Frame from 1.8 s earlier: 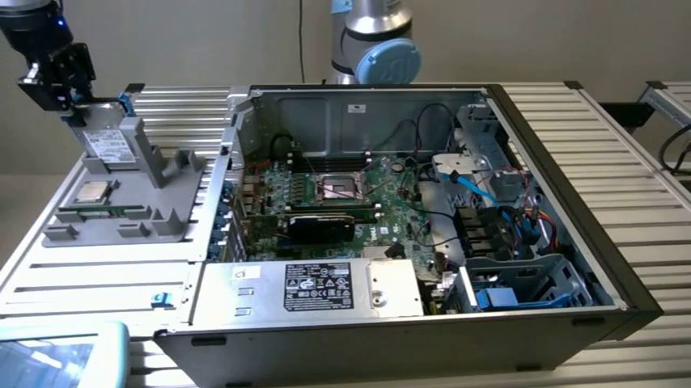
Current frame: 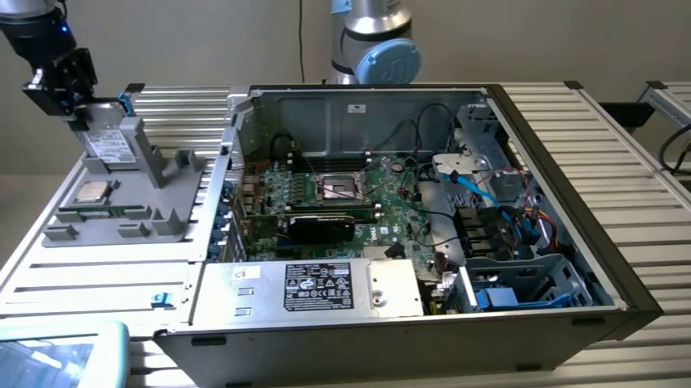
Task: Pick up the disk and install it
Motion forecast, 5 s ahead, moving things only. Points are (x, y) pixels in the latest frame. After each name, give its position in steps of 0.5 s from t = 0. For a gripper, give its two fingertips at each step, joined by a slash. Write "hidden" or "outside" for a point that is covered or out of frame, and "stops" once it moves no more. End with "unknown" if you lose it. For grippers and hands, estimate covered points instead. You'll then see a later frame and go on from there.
hard disk in blue caddy: (108, 135) (108, 135) (108, 135) (108, 135) (108, 135) (108, 134) (108, 134) (108, 134) (107, 132) (105, 127) (99, 116)
gripper: (98, 119)/(86, 135) (98, 120)/(87, 135) (98, 120)/(87, 136) (98, 120)/(87, 136) (98, 121)/(88, 136) (98, 123)/(91, 135) (98, 124)/(91, 134) (97, 124)/(91, 134) (98, 122)/(91, 132) (94, 117)/(88, 126) (88, 106)/(81, 115)

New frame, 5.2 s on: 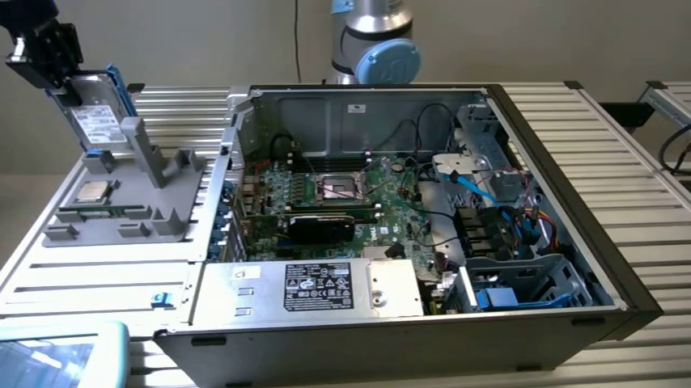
hard disk in blue caddy: (96, 112) (91, 99) (87, 86) (82, 73) (80, 59) (84, 44) (86, 30) (86, 20) (86, 14) (97, 16) (110, 18)
gripper: (85, 101)/(78, 111) (78, 89)/(70, 98) (70, 76)/(62, 85) (64, 63)/(55, 71) (67, 48)/(58, 56) (71, 32)/(62, 40) (72, 17)/(62, 24) (66, 1)/(56, 9) outside/(56, 6) (77, 2)/(66, 9) (93, 2)/(83, 10)

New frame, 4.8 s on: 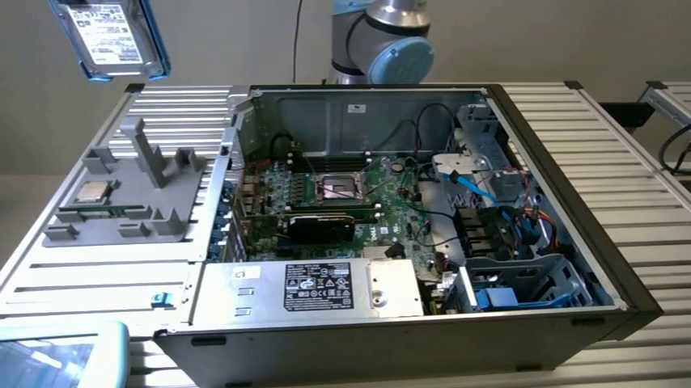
hard disk in blue caddy: (104, 17) (119, 19) (133, 22) (146, 25) (157, 30) (171, 35) (185, 40) (199, 45) (215, 48) (234, 52) (255, 57)
gripper: (86, 2)/(76, 10) (103, 3)/(94, 11) (118, 5)/(109, 13) (126, 9)/(118, 18) (139, 12)/(131, 21) (154, 16)/(147, 25) (167, 20)/(160, 29) (180, 24)/(174, 34) (197, 27)/(192, 38) (216, 29)/(212, 40) (242, 35)/(239, 46)

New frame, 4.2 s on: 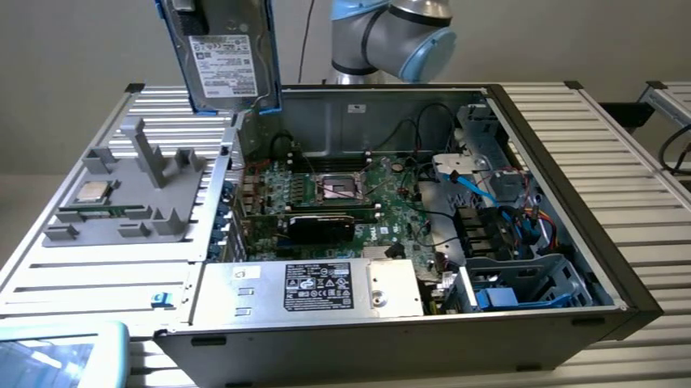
hard disk in blue caddy: (221, 50) (243, 54) (264, 59) (285, 63) (307, 68) (329, 71) (352, 74) (375, 76) (397, 79) (417, 85) (435, 91)
gripper: (205, 28)/(200, 39) (226, 31)/(222, 41) (247, 37)/(244, 49) (264, 42)/(262, 54) (285, 45)/(284, 57) (307, 47)/(307, 59) (329, 48)/(331, 61) (352, 50)/(355, 62) (372, 53)/(377, 66) (389, 59)/(394, 73) (408, 66)/(414, 80)

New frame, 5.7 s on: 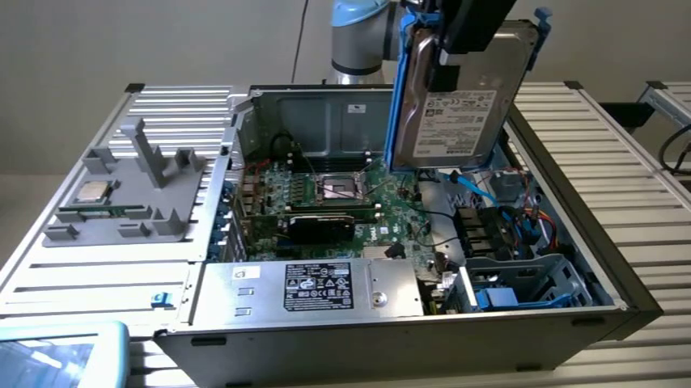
hard disk in blue caddy: (461, 100) (480, 105) (501, 109) (521, 112) (542, 122) (560, 131) (573, 139) (586, 148) (599, 157) (606, 163) (610, 167)
gripper: (431, 73)/(439, 89) (448, 77)/(458, 94) (471, 80)/(483, 97) (490, 82)/(504, 99) (510, 86)/(526, 105) (527, 95)/(544, 115) (544, 105)/(564, 127) (561, 114)/(582, 137) (574, 122)/(597, 147) (579, 127)/(602, 152) (584, 130)/(607, 156)

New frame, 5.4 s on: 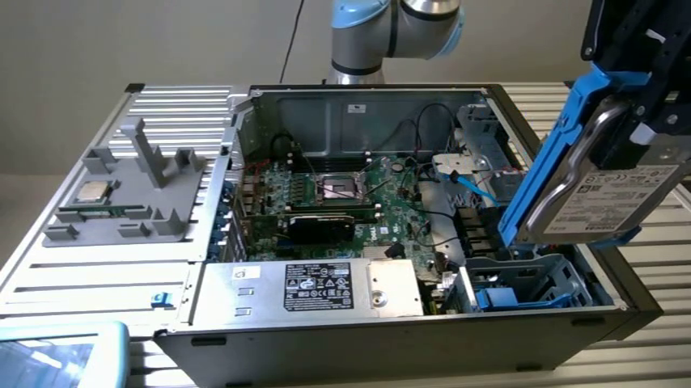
hard disk in blue caddy: (615, 170) (612, 171) (610, 171) (610, 171) (610, 172) (610, 173) (606, 179) (599, 188) (592, 196) (585, 204) (581, 210)
gripper: (589, 134)/(612, 160) (585, 136)/(607, 162) (583, 137)/(605, 163) (583, 137)/(605, 163) (583, 138)/(605, 163) (583, 138)/(605, 164) (580, 144)/(601, 170) (573, 153)/(593, 179) (567, 161)/(586, 187) (562, 169)/(579, 196) (557, 178)/(574, 205)

